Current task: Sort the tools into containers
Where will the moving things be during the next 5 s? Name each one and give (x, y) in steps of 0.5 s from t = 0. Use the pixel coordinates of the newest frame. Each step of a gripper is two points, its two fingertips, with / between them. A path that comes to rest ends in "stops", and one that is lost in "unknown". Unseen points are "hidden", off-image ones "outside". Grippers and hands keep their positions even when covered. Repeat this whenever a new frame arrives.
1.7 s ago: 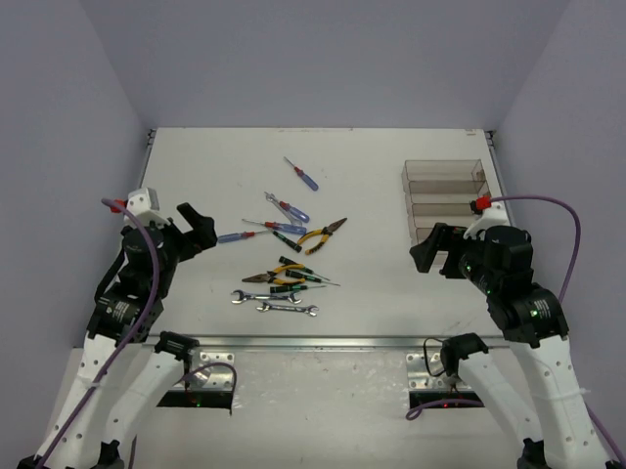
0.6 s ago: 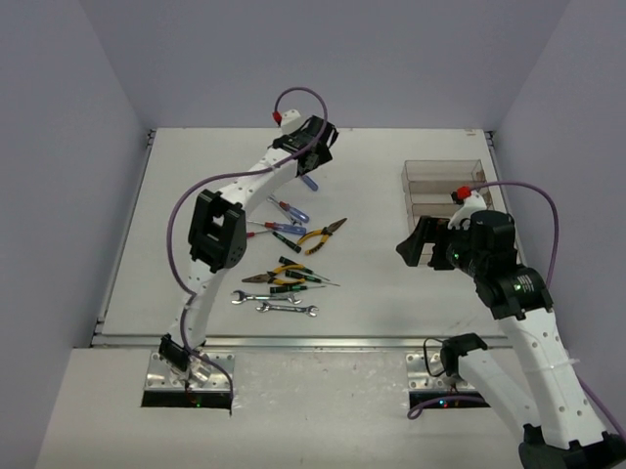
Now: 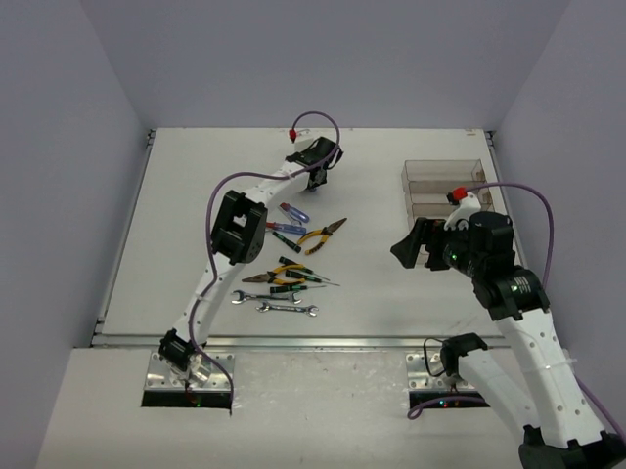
blue and red screwdriver: (303, 176) (315, 171) (342, 195) (364, 226) (394, 213) (439, 184) (444, 171) (441, 175) stops
robot's left gripper: (298, 182)/(309, 180) (303, 186)/(306, 186) (342, 198)/(344, 199) (359, 235)/(360, 237) (337, 220)/(362, 225) (251, 243)/(286, 236) (237, 247)/(272, 240) (240, 255)/(275, 249) (213, 227)/(238, 205) (226, 254)/(239, 232) (226, 253)/(232, 242)
robot's right gripper: (393, 248)/(423, 247) (384, 248)/(411, 246) (370, 228)/(388, 230) (361, 218)/(368, 220) (380, 214)/(381, 214) (455, 174)/(455, 175) (456, 166)/(456, 166) (449, 149)/(462, 176) (365, 177)/(393, 191) (368, 234)/(396, 241) (367, 239)/(394, 244)

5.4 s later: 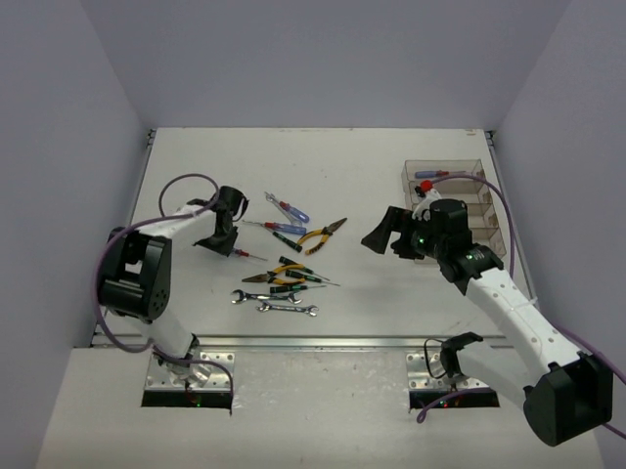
blue and red screwdriver: (237, 251) (297, 232) (318, 221) (412, 188) (444, 173) (447, 171) (442, 178) hidden (442, 178) stops
black and green precision screwdriver: (283, 238) (283, 238) (283, 238) (283, 238) (283, 238) (283, 238) (283, 238) (283, 238) (283, 238) (279, 244) (267, 260)
robot's left gripper: (226, 251)/(227, 249) (299, 214)/(301, 213) (308, 216)/(324, 210) (229, 200)/(260, 180) (228, 229)/(262, 215) (231, 229)/(266, 217) (229, 229)/(260, 213) (248, 227)/(269, 207) (246, 227)/(258, 214) (256, 219)/(256, 219) (258, 208)/(258, 208)
robot's right gripper: (363, 241)/(388, 245) (311, 257)/(330, 250) (308, 242)/(309, 241) (407, 194)/(408, 196) (430, 170)/(431, 171) (433, 160)/(436, 178) (410, 134)/(423, 161) (364, 196)/(390, 210) (369, 218)/(396, 225) (370, 225)/(397, 231) (358, 226)/(381, 230)

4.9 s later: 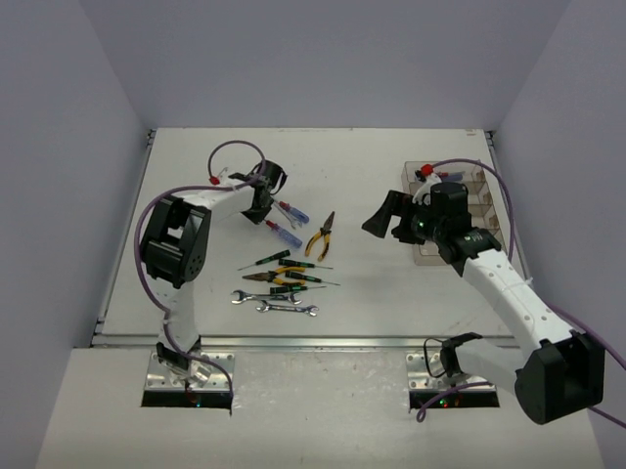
blue and red screwdriver: (279, 230) (288, 222) (318, 232) (369, 198) (438, 163) (450, 157) (440, 171) stops
robot's left gripper: (257, 216)/(257, 216) (275, 200)/(275, 200) (303, 201)/(303, 201) (238, 205)/(270, 190) (214, 230)/(249, 219) (213, 237)/(248, 229) (205, 241)/(241, 233) (192, 237)/(229, 228) stops
robot's right gripper: (364, 225)/(389, 231) (315, 242)/(337, 233) (296, 241)/(299, 240) (378, 191)/(382, 195) (436, 158)/(437, 164) (447, 156)/(449, 161) (443, 163)/(447, 177) (424, 136)/(434, 157) (281, 165)/(305, 155) (295, 211)/(304, 203) (298, 211)/(301, 208)

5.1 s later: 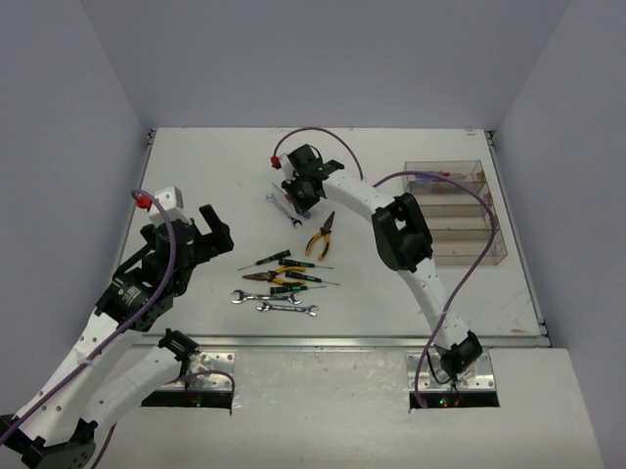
blue and red screwdriver: (294, 203) (370, 156) (448, 159) (439, 174) stops
black and green precision screwdriver: (267, 260) (267, 260) (267, 260) (267, 260) (267, 260) (267, 260) (267, 260) (267, 258) (265, 251) (310, 221) (446, 163)
robot's left gripper: (189, 237)/(227, 228) (190, 238)/(227, 229) (190, 238)/(227, 228) (192, 238)/(229, 229) (189, 238)/(226, 228) (188, 238)/(226, 228) (187, 239)/(224, 228) (178, 238)/(214, 226) stops
robot's right gripper: (299, 209)/(302, 207) (348, 170)/(351, 171) (442, 162)/(443, 165) (439, 159)/(442, 176) (392, 139)/(412, 157) (318, 222)/(349, 223) (281, 250)/(295, 234) (274, 260)/(277, 248) (273, 252)/(273, 250) (279, 217)/(280, 215) (448, 178)/(449, 180)

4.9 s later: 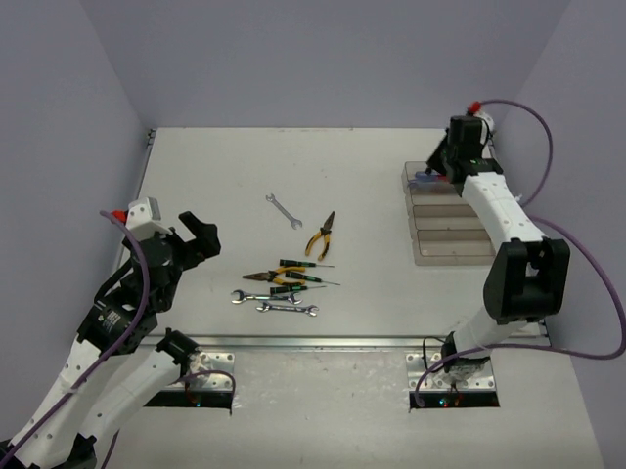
black and green precision screwdriver: (438, 152) (461, 187) (445, 200) hidden (444, 201) (444, 201) (444, 201) hidden (444, 201) stops
black and green precision screwdriver: (303, 264) (303, 264) (303, 264) (303, 264) (303, 264) (303, 264) (303, 262) (318, 197) (457, 183) (468, 191) hidden
robot's right gripper: (429, 159)/(431, 160) (454, 188)/(454, 191) (447, 181)/(449, 193) (374, 171)/(400, 182) (307, 255)/(315, 244) (307, 264)/(310, 258) (306, 264)/(306, 264) (315, 213)/(315, 213) (444, 177)/(444, 177) (454, 192)/(455, 194) (437, 171)/(448, 199)

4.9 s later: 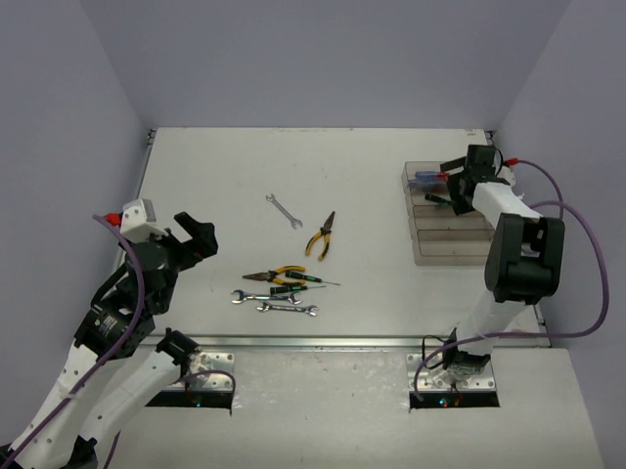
black and green precision screwdriver: (309, 278) (309, 278) (309, 278) (309, 278) (311, 276) (312, 273) (315, 269) (351, 225) (402, 206) (456, 191) hidden
robot's right gripper: (443, 172)/(451, 201) (319, 209)/(342, 201) (317, 285)/(323, 277) (314, 283)/(318, 276) (312, 280)/(315, 274) (315, 275)/(316, 274) (318, 274)/(318, 273) (342, 231)/(342, 231) (446, 185)/(447, 185) (456, 188)/(456, 189) (442, 164)/(452, 192)

